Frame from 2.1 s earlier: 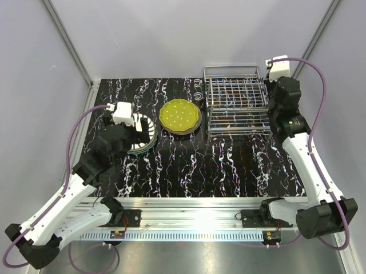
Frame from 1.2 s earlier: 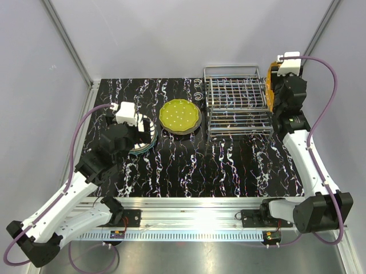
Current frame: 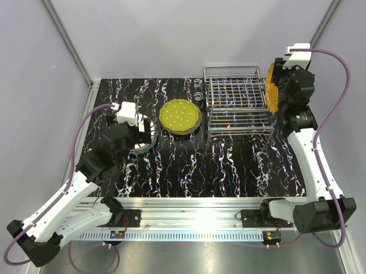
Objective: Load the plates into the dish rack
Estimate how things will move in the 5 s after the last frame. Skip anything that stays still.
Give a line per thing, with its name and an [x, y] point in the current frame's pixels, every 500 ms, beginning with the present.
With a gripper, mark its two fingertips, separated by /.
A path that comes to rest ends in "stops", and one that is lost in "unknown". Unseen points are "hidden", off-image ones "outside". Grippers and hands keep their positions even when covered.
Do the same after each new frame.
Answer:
robot's left gripper: [127, 123]/[149, 126] [127, 123]/[150, 126] [127, 123]/[150, 126] [127, 123]/[150, 126] [127, 123]/[150, 126] [128, 123]/[150, 126] [128, 123]/[150, 126] [128, 123]/[150, 126] [131, 123]/[153, 127] [156, 118]/[173, 126] [182, 121]/[189, 128]
robot's right gripper: [280, 65]/[295, 65] [285, 73]/[296, 74] [278, 81]/[289, 83] [278, 78]/[283, 78] [278, 75]/[283, 76] [274, 74]/[280, 75] [273, 75]/[281, 75] [274, 72]/[284, 72] [267, 84]/[278, 85] [256, 121]/[264, 122] [255, 130]/[261, 130]

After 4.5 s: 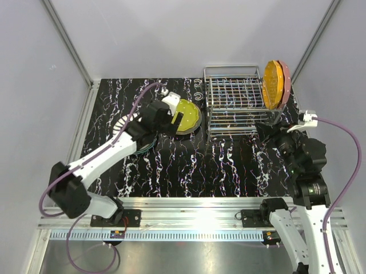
lime green dotted plate: [179, 115] [179, 115] [179, 115] [178, 114] [178, 114] [176, 114] [173, 115] [174, 110] [169, 115] [162, 126] [155, 138]
robot's left gripper: [158, 118]/[175, 126] [183, 121]/[190, 127] [188, 122]/[194, 127] [188, 126]/[191, 129] [187, 127]/[190, 130] [188, 128]/[188, 128] [184, 119]/[184, 119] [186, 107]/[186, 107] [173, 105]/[173, 105] [158, 118]/[158, 118] [153, 125]/[153, 125]
robot's right gripper: [256, 123]/[263, 123] [255, 130]/[261, 131] [254, 131]/[259, 131] [253, 132]/[258, 132] [253, 132]/[258, 132] [254, 132]/[259, 132] [253, 132]/[258, 132] [245, 131]/[249, 131] [225, 139]/[233, 137] [182, 164]/[196, 151] [152, 169]/[168, 154]

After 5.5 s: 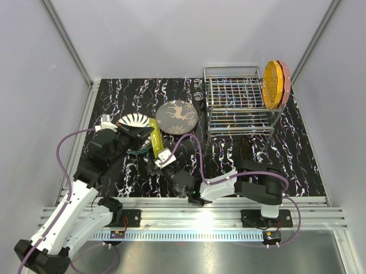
lime green dotted plate: [156, 141] [157, 141] [158, 141] [169, 144] [180, 146] [234, 87] [257, 82] [263, 87] [266, 88] stops
robot's left gripper: [152, 128]/[152, 128] [151, 127]/[151, 127] [150, 127]/[150, 127] [157, 135]/[164, 126] [149, 118]/[164, 113] [127, 117]/[147, 117] [134, 125]/[153, 126] stops
robot's right gripper: [149, 156]/[168, 145] [152, 154]/[167, 145] [161, 152]/[167, 149] [171, 150]/[176, 147] [182, 147]/[187, 145] [236, 83]/[243, 83] [260, 80]/[267, 79] [267, 84]/[274, 83] [274, 83]/[281, 83] stops

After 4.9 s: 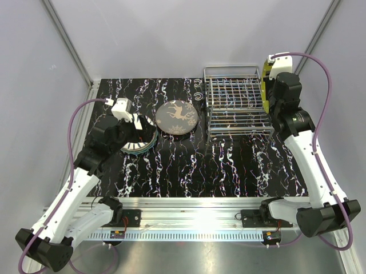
robot's right gripper: [274, 83]/[280, 83] [273, 87]/[280, 87] [272, 86]/[278, 86] [270, 84]/[276, 83] [267, 80]/[276, 80] [265, 75]/[278, 74] [269, 67]/[285, 67] [266, 66]/[284, 66] [263, 66]/[283, 66] [262, 64]/[283, 64] [259, 63]/[281, 63]

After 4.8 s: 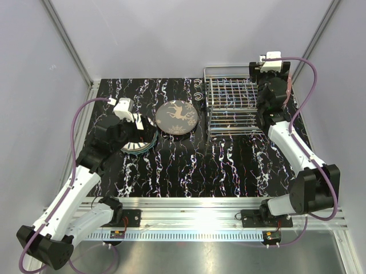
robot's left gripper: [137, 126]/[156, 128] [137, 126]/[156, 128] [137, 126]/[156, 128] [137, 126]/[156, 128] [136, 126]/[155, 128] [136, 126]/[155, 128] [136, 126]/[155, 128] [131, 125]/[151, 126] [136, 128]/[154, 130] [144, 133]/[152, 135] [149, 134]/[154, 135]
robot's right gripper: [259, 63]/[281, 63] [258, 62]/[280, 62] [256, 64]/[277, 63] [255, 64]/[277, 63] [258, 60]/[281, 59] [257, 63]/[279, 63] [258, 57]/[283, 57] [269, 56]/[296, 59] [258, 114]/[270, 116] [251, 139]/[255, 140] [248, 143]/[251, 143]

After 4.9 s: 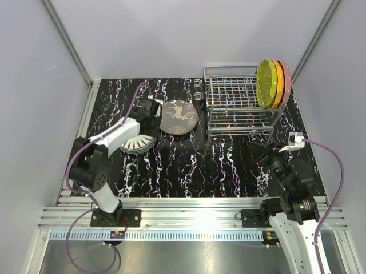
white plate with dark radial stripes: [135, 132] [135, 132] [135, 132] [135, 132] [135, 132] [138, 131] [141, 130] [143, 130] stops
robot's left gripper: [149, 133]/[155, 135] [150, 134]/[153, 135] [152, 133]/[155, 134] [152, 136]/[155, 136] [154, 137]/[154, 137] [156, 131]/[156, 131] [153, 124]/[153, 124] [147, 119]/[147, 119] [144, 118]/[144, 118] [142, 118]/[142, 118] [139, 112]/[139, 112]
robot's right gripper: [248, 143]/[252, 143] [248, 143]/[251, 143] [248, 143]/[251, 143] [248, 143]/[251, 144] [248, 144]/[252, 144] [240, 146]/[244, 145] [224, 146]/[228, 144] [167, 150]/[179, 142] [141, 146]/[157, 137] [134, 139]/[151, 133] [143, 139]/[154, 136]

